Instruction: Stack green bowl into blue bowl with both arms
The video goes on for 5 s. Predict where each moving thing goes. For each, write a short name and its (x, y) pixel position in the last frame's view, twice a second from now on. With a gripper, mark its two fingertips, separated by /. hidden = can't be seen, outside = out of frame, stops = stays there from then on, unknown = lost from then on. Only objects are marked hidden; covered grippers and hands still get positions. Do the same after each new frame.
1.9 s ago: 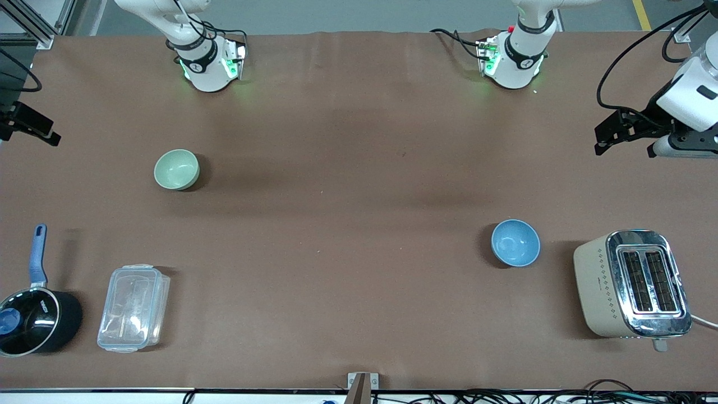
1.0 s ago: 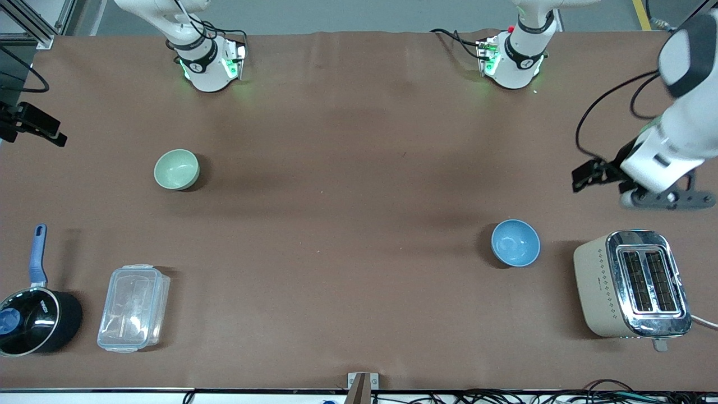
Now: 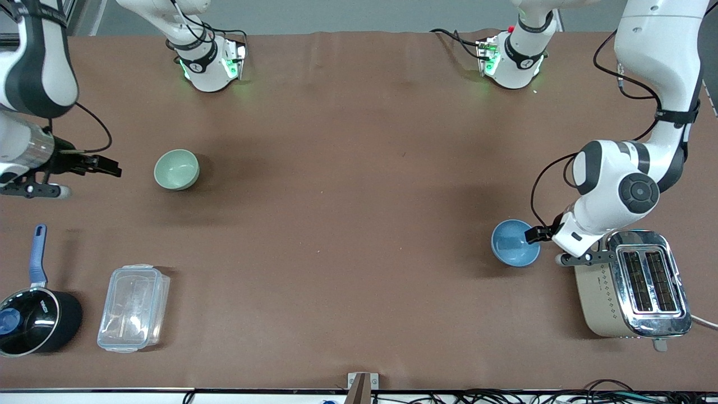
green bowl: (176, 169) (176, 169) (176, 169) (176, 169) (176, 169) (176, 169) (180, 169) (175, 167) (143, 158) (157, 166) (237, 187)
blue bowl: (515, 242) (514, 242) (513, 242) (510, 243) (466, 241) (400, 220) (361, 200) (343, 193) stops
robot's left gripper: (530, 241)/(561, 239) (526, 242)/(548, 240) (528, 241)/(540, 240) (532, 243)/(533, 243) (489, 244)/(491, 244) (418, 221)/(419, 221) (373, 197)/(375, 197) (363, 194)/(365, 194) (361, 195)/(365, 195) (371, 211)/(397, 210) (479, 224)/(520, 216)
robot's right gripper: (85, 172)/(118, 173) (120, 175)/(148, 175) (136, 174)/(163, 174) (143, 172)/(169, 172) (155, 171)/(176, 171) (156, 171)/(173, 171) (160, 171)/(165, 171) (157, 169)/(158, 169) (118, 160)/(120, 160) (129, 168)/(130, 168) (212, 178)/(214, 178)

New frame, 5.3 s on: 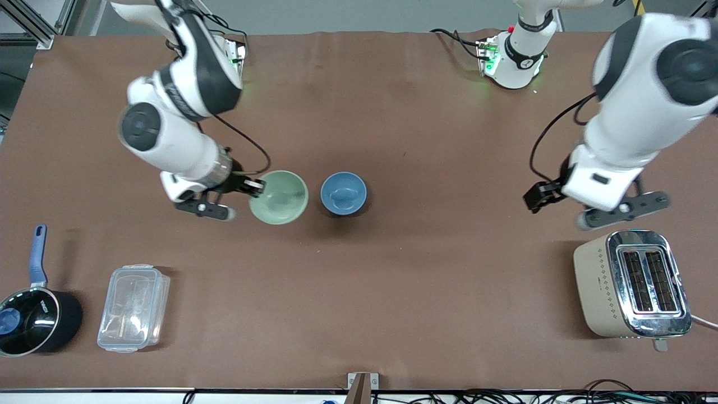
green bowl: (278, 198) (327, 203) (336, 199) (339, 195) stops
robot's left gripper: (532, 210)/(575, 198) (599, 178)/(649, 172) (620, 134)/(670, 134) (605, 129)/(654, 130) (602, 136)/(650, 135) (597, 135)/(645, 135) stops
robot's right gripper: (255, 193)/(256, 193) (309, 197)/(310, 198) (316, 194)/(317, 195) (319, 189)/(320, 189) (323, 184)/(324, 184) (322, 183)/(325, 184) (310, 178)/(330, 184) (241, 180)/(274, 190) (149, 188)/(187, 195) (47, 151)/(91, 154) outside/(36, 120)

